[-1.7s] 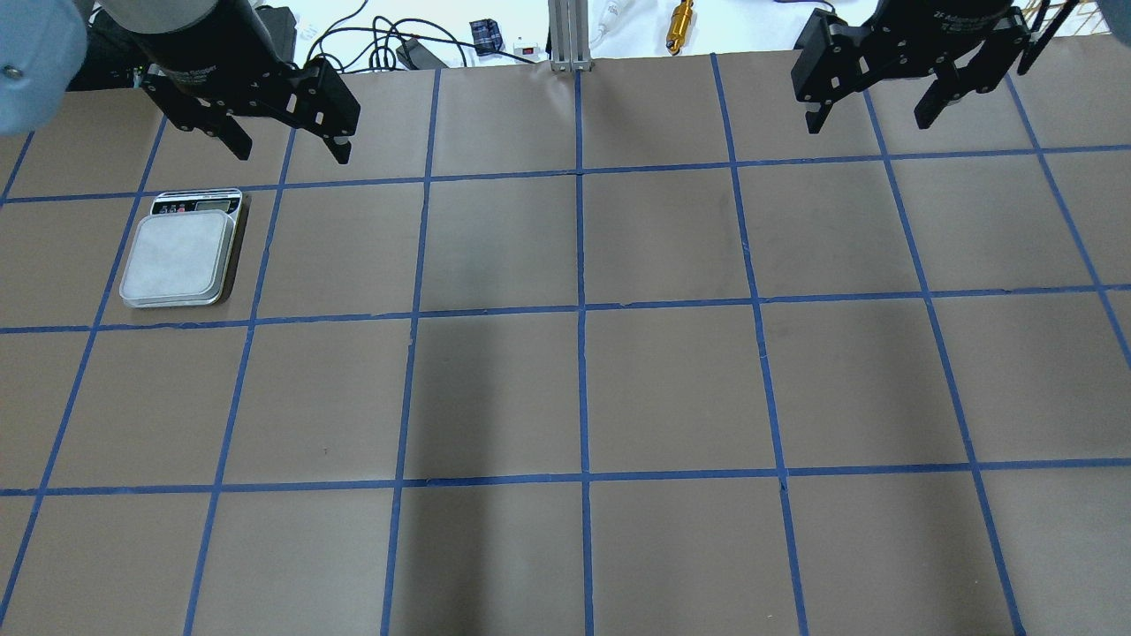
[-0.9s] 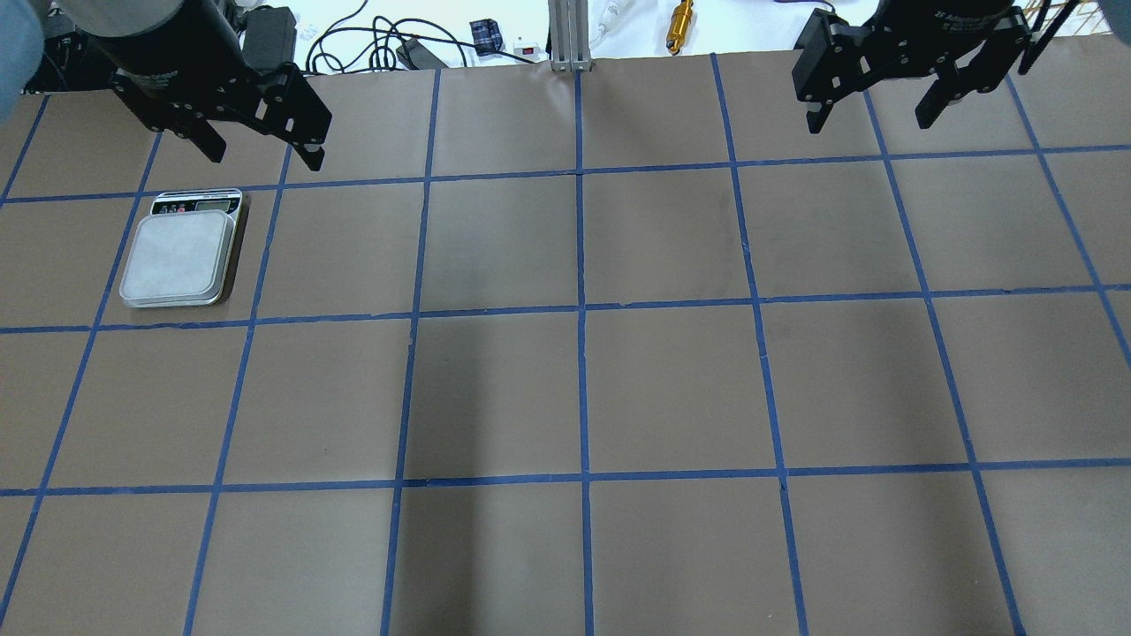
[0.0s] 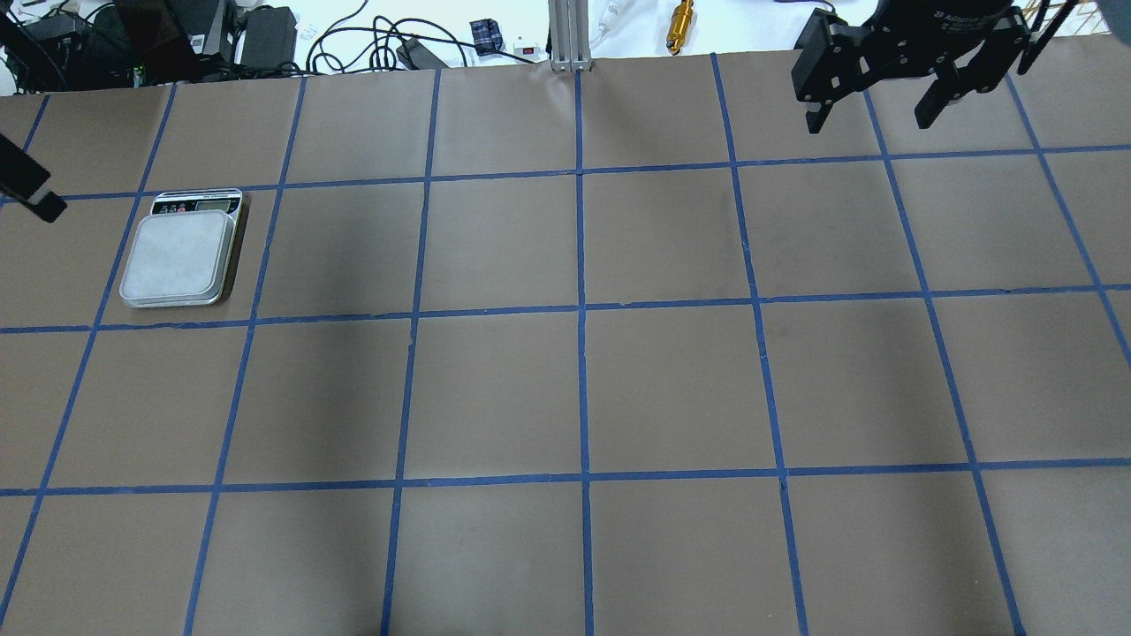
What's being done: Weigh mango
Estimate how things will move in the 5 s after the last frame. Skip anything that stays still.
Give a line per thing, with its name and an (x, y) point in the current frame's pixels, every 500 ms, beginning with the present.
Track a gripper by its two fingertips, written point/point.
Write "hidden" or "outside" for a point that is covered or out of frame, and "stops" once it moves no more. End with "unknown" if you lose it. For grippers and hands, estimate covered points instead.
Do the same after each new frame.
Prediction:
robot's left gripper: outside/(57, 214) outside outside outside outside outside outside outside outside outside (98, 231)/(88, 268)

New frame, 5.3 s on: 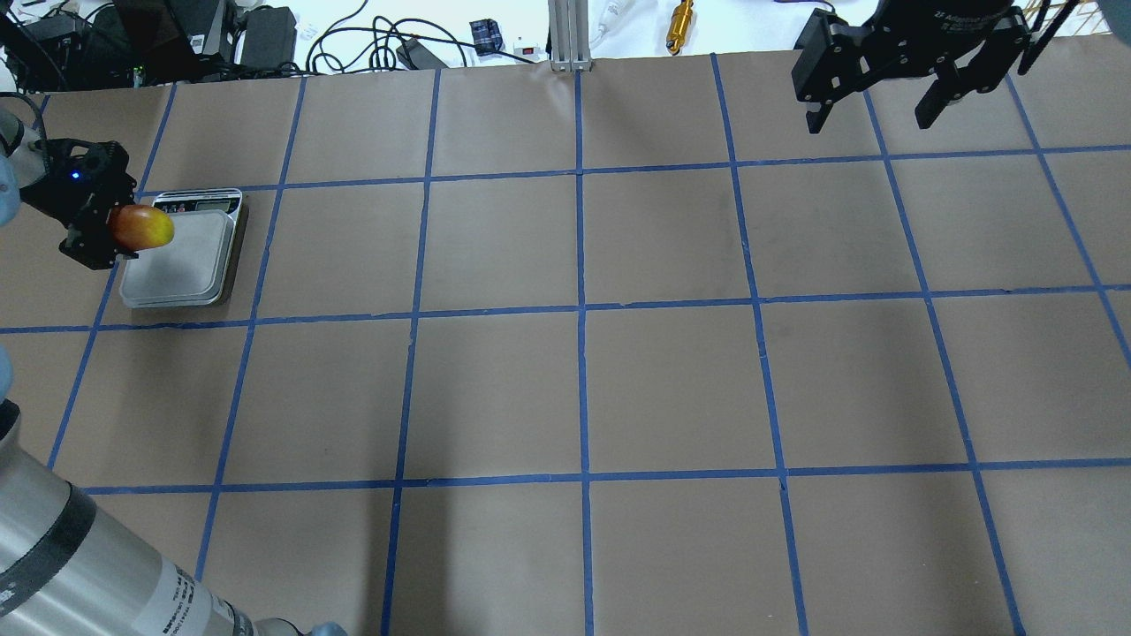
red-yellow mango: (134, 226) (147, 229) (159, 231) stops
robot's left gripper: (142, 223)/(133, 259) (168, 226)/(159, 260) (173, 227)/(164, 261) (178, 218)/(167, 265) (156, 203)/(142, 256) (90, 205)/(71, 263) (32, 223)/(9, 290) (24, 222)/(31, 285) (148, 207)/(191, 256) (261, 206)/(337, 234) (267, 186)/(359, 191)

